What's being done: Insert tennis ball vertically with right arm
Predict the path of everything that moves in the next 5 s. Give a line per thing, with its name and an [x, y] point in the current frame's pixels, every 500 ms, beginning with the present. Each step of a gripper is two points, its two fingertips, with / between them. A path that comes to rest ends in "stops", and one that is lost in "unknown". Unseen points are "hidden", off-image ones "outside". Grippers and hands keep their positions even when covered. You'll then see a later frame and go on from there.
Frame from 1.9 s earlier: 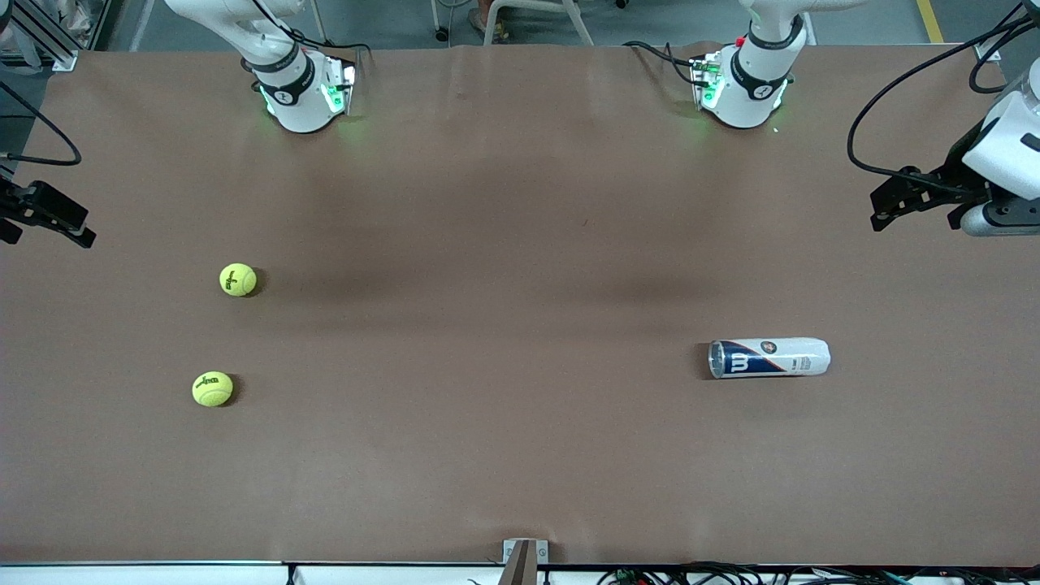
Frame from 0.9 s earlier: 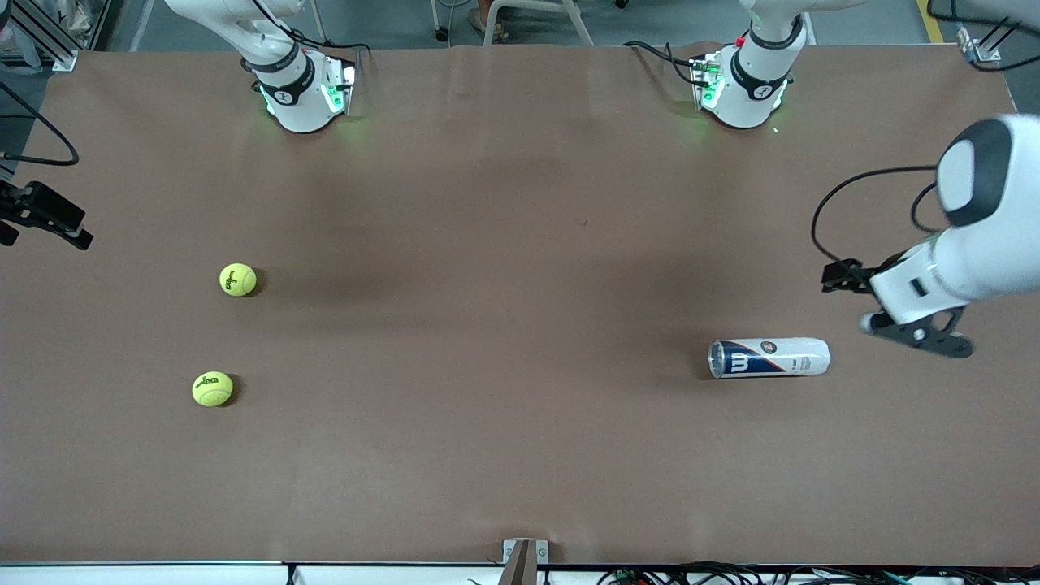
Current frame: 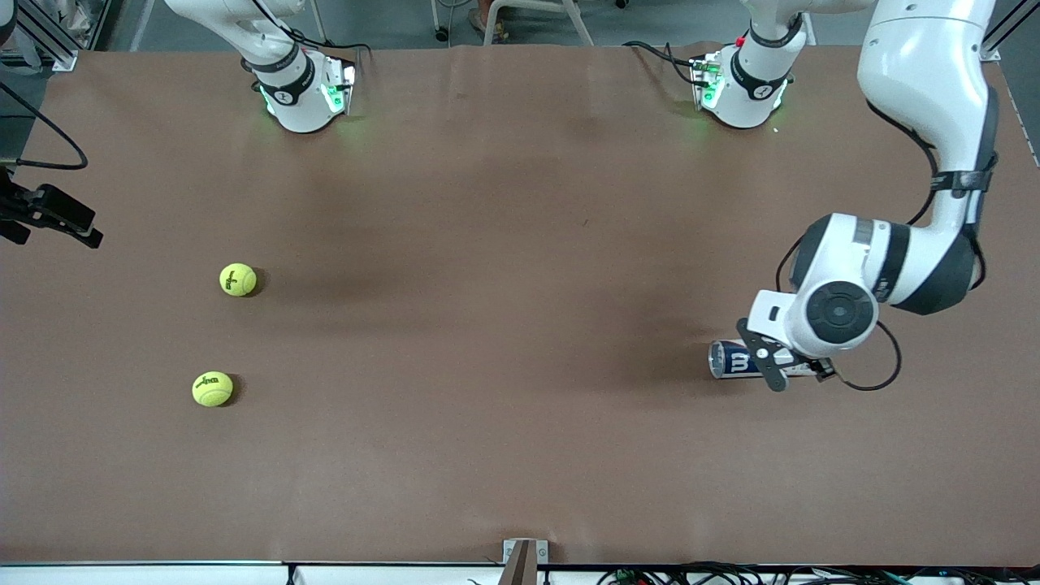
robot's left gripper: [785, 318]/[811, 361] [773, 319]/[785, 364] [774, 328]/[782, 373] [769, 330]/[781, 374] [770, 331]/[781, 375] [772, 333]/[783, 375] [770, 333]/[781, 373] stops
robot's right gripper: [29, 238]/[97, 242] [30, 242]/[96, 246] [27, 245]/[93, 249] [27, 245]/[94, 249] [22, 245]/[88, 250] [25, 246]/[91, 251] [53, 245]/[114, 250] [124, 283]/[175, 282] [186, 285]/[229, 284] [202, 282]/[243, 282] [208, 281]/[248, 281]

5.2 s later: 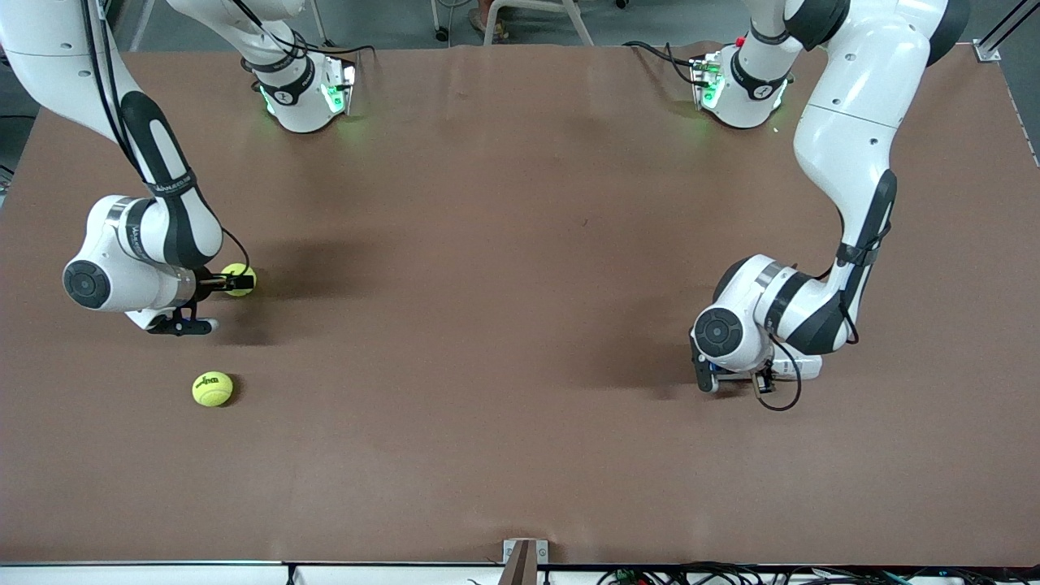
white and blue tennis ball can: [762, 361] [726, 365] [662, 352] [592, 343] [528, 332] [486, 315] stops
yellow tennis ball: [237, 280] [237, 280] [235, 280] [232, 281] [224, 288] [206, 309] [307, 310] [403, 288] [450, 296] [461, 300] [472, 303]
robot's left gripper: [761, 344]/[768, 375] [728, 346]/[733, 379] [663, 334]/[667, 370] [583, 333]/[586, 370] [526, 326]/[532, 361] [482, 308]/[492, 339] stops
robot's right gripper: [209, 281]/[249, 281] [210, 280]/[250, 280] [211, 278]/[248, 279] [218, 278]/[245, 278] [210, 288]/[238, 288] [189, 308]/[219, 308] [297, 315]/[323, 306] [399, 294]/[425, 283] [438, 301]/[465, 292] [449, 302]/[476, 294] [450, 305]/[485, 293]

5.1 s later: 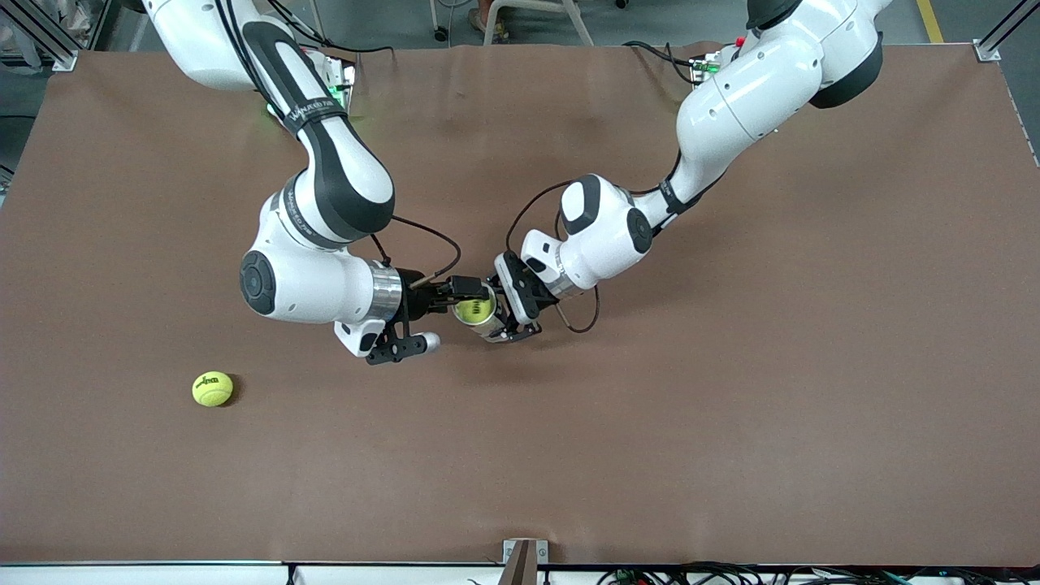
yellow tennis ball: [213, 388] [213, 388] [213, 388] [213, 388] [213, 388] [213, 388] [213, 389] [212, 389] [222, 384] [267, 358] [354, 313]
robot's right gripper: [448, 305]/[486, 293] [358, 337]/[404, 326] [221, 376]/[270, 375] [190, 396]/[237, 391] [171, 399]/[219, 395] [171, 394]/[217, 391] [178, 393]/[222, 390] [187, 391]/[229, 388] [195, 391]/[225, 389] [229, 382]/[259, 377] [347, 305]/[378, 309]

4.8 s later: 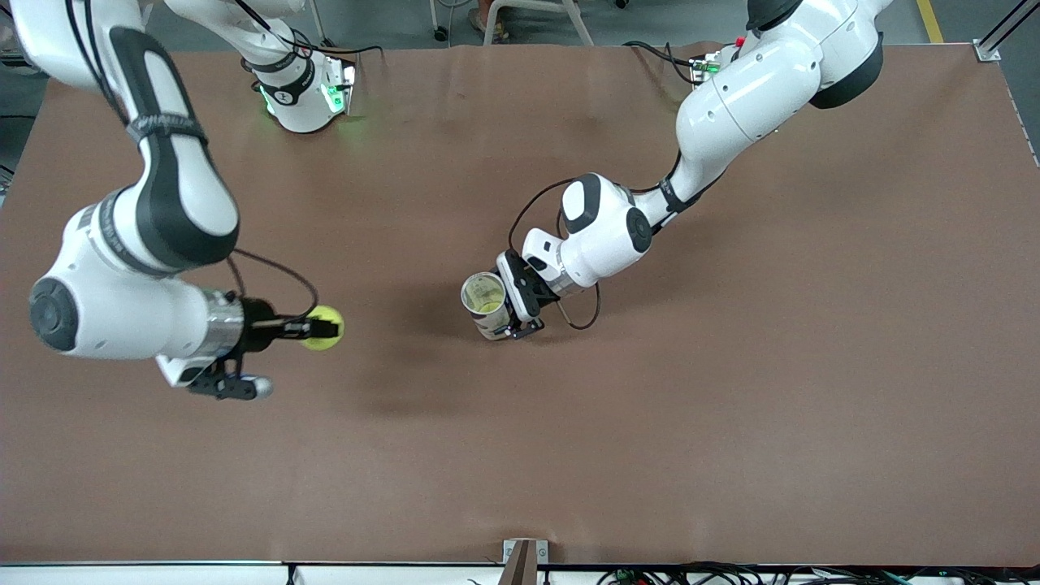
yellow tennis ball: [322, 328] [425, 280] [464, 289] [475, 290] [485, 291] [487, 297] stops
robot's left gripper: [482, 297]/[496, 332] [482, 297]/[496, 332] [482, 297]/[496, 332] [483, 297]/[496, 332] [483, 297]/[497, 332] [486, 297]/[501, 333] [496, 292]/[512, 332] [531, 300]/[545, 340] [605, 331]/[626, 371] [649, 346]/[682, 378] [710, 342]/[758, 361]
robot's right gripper: [307, 327]/[337, 329] [412, 278]/[443, 282] [450, 287]/[480, 293] [457, 288]/[487, 294] [456, 291]/[498, 301] [429, 299]/[471, 311] [250, 290]/[294, 309] [119, 311]/[174, 317] [6, 292]/[77, 295] outside/[54, 253] outside/[55, 238]

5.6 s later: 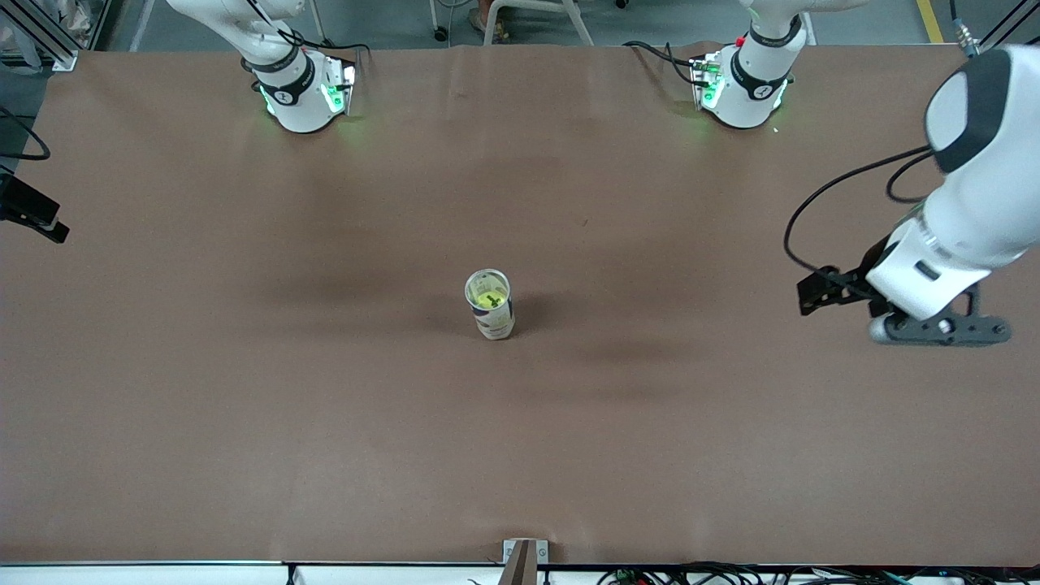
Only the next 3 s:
robot's left gripper: [804, 310]/[867, 312] [853, 238]/[924, 236] [844, 206]/[913, 205] [841, 205]/[910, 206] [838, 206]/[907, 207] [832, 205]/[900, 207] [842, 206]/[910, 207]
robot's right gripper: outside/[63, 237] [9, 231]/[79, 235] [14, 219]/[83, 223] stops

